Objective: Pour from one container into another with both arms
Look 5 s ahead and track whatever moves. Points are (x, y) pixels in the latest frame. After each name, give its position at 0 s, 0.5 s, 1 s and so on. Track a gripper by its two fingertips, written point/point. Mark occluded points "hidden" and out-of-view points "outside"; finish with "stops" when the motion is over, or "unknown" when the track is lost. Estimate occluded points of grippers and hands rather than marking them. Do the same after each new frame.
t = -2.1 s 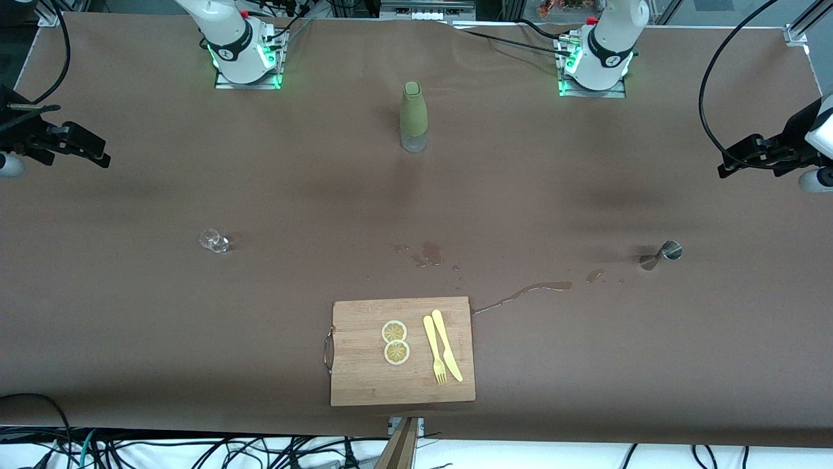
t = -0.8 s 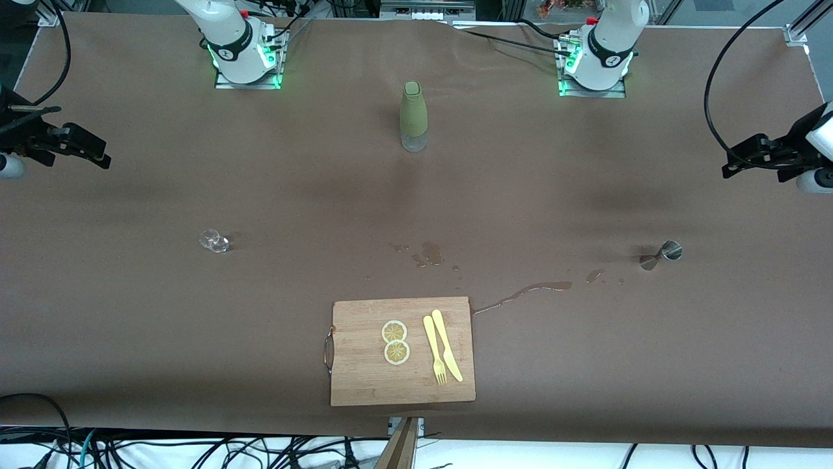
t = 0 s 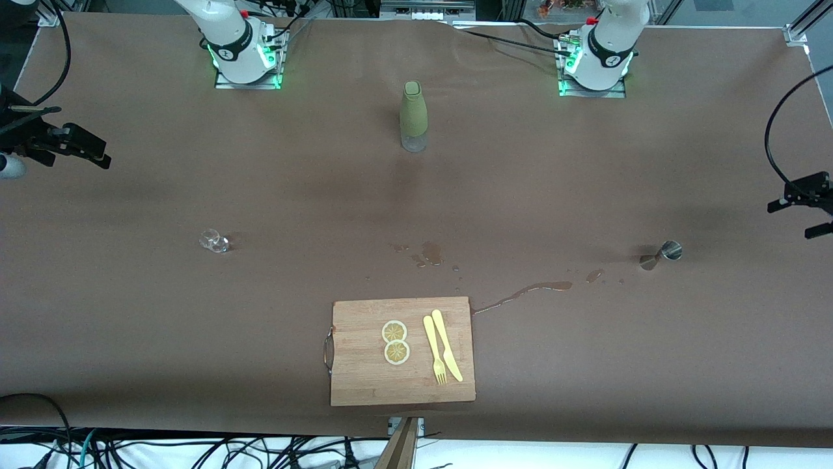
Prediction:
small clear glass: (215, 241) (215, 241) (215, 241) (215, 241) (215, 241) (215, 241) (215, 241) (215, 241) (215, 241) (215, 243) (227, 254)
metal jigger: (661, 255) (661, 255) (661, 255) (661, 255) (661, 255) (661, 255) (661, 255) (658, 256) (652, 258) (644, 258) (609, 260)
robot's left gripper: (769, 209)/(803, 233) (743, 235)/(764, 267) (716, 240)/(730, 276) (677, 243)/(685, 278) (662, 243)/(669, 278) (650, 243)/(655, 277) (642, 247)/(648, 280) (638, 254)/(642, 273) (639, 262)/(639, 265) (629, 261)/(630, 264) (589, 257)/(589, 261)
robot's right gripper: (53, 161)/(105, 164) (55, 161)/(107, 163) (68, 167)/(118, 162) (73, 191)/(112, 162) (104, 212)/(123, 176) (150, 241)/(155, 204) (179, 251)/(183, 216) (200, 252)/(202, 219) (215, 256)/(217, 223) (222, 251)/(223, 232) (236, 261)/(235, 243)

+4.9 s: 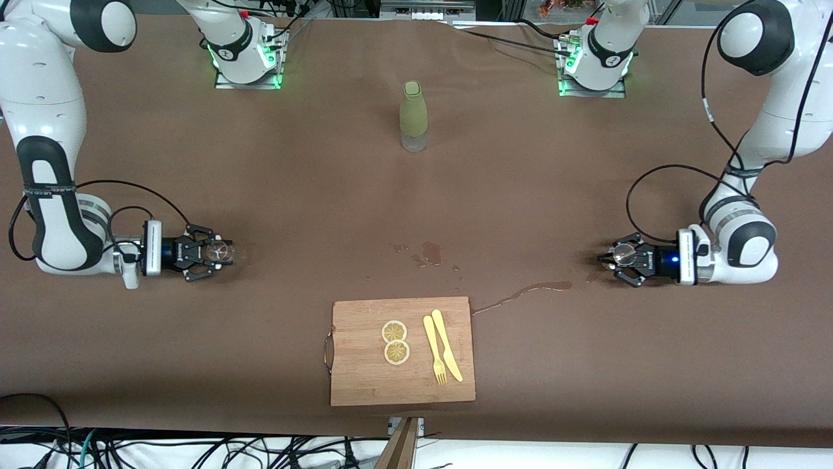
small clear glass: (223, 251) (257, 267) (312, 269) (363, 261) (387, 253) hidden hidden hidden hidden hidden hidden
metal jigger: (617, 259) (561, 262) (507, 260) (479, 259) (458, 256) (439, 253) (433, 254) stops
robot's left gripper: (596, 257)/(596, 261) (540, 259)/(540, 262) (490, 257)/(489, 260) (464, 254)/(463, 258) (443, 252)/(443, 256) (425, 249)/(425, 252) (421, 252)/(420, 255) (415, 247)/(415, 251) stops
robot's right gripper: (232, 259)/(232, 241) (269, 273)/(267, 253) (320, 273)/(321, 252) (360, 265)/(366, 246) (381, 252)/(390, 234) (395, 245)/(406, 229) (402, 240)/(414, 224) (405, 238)/(416, 222) (403, 239)/(414, 223) stops

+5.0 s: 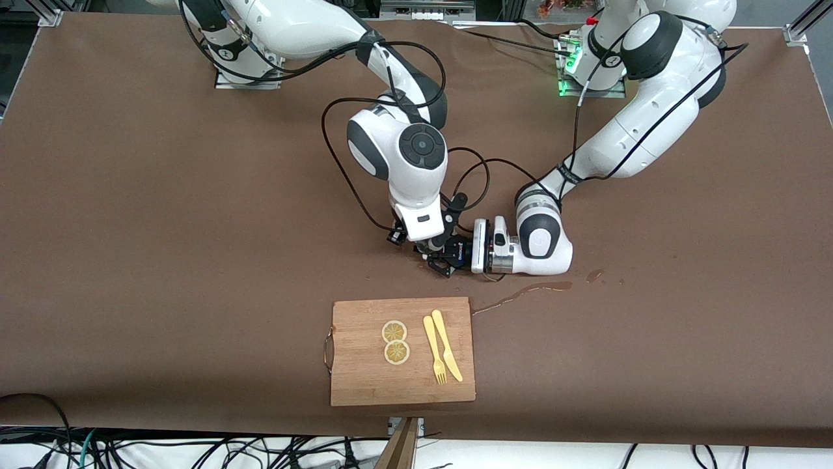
small clear glass: hidden hidden hidden hidden (365, 264) (318, 271) (277, 264) (247, 251) (224, 235) (212, 233) (214, 236)
metal jigger: (427, 253) (426, 253) (426, 253) (426, 252) (437, 262) (491, 288) (569, 299) (622, 293) (649, 282) (652, 274) (648, 270)
robot's left gripper: (413, 248)/(412, 251) (410, 246)/(410, 249) (410, 247)/(410, 250) (410, 248)/(410, 251) (414, 260)/(414, 264) (468, 292)/(468, 295) (553, 302)/(553, 306) (614, 292)/(614, 296) (641, 283)/(642, 286) (630, 276)/(631, 280) (627, 275)/(628, 278)
robot's right gripper: (399, 239)/(409, 223) (400, 239)/(409, 223) (398, 240)/(408, 224) (386, 251)/(396, 234) (359, 274)/(368, 255) (317, 277)/(320, 257) (286, 268)/(285, 248) (255, 251)/(250, 232) (235, 231)/(230, 214) (222, 238)/(218, 221) (224, 241)/(220, 225)

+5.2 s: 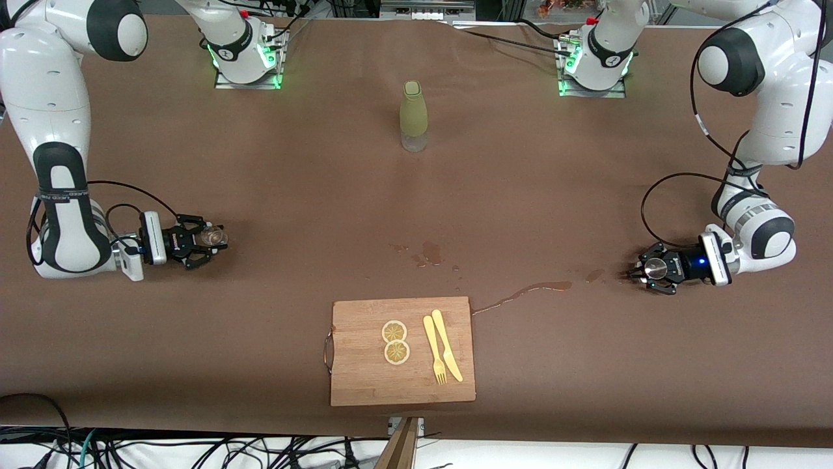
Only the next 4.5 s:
robot's left gripper: (627, 274)/(628, 278) (625, 265)/(630, 283) (632, 257)/(642, 290) (644, 250)/(653, 284) (677, 239)/(684, 275) (729, 227)/(742, 264) (729, 212)/(752, 239) (705, 192)/(740, 204) (704, 165)/(750, 172) (710, 151)/(762, 155)
robot's right gripper: (224, 242)/(221, 225) (213, 248)/(207, 216) (178, 239)/(171, 207) (139, 243)/(134, 206) (124, 240)/(128, 200) (134, 226)/(156, 187) (166, 187)/(208, 165) (80, 165)/(131, 166) (55, 145)/(106, 152) (60, 146)/(109, 155)

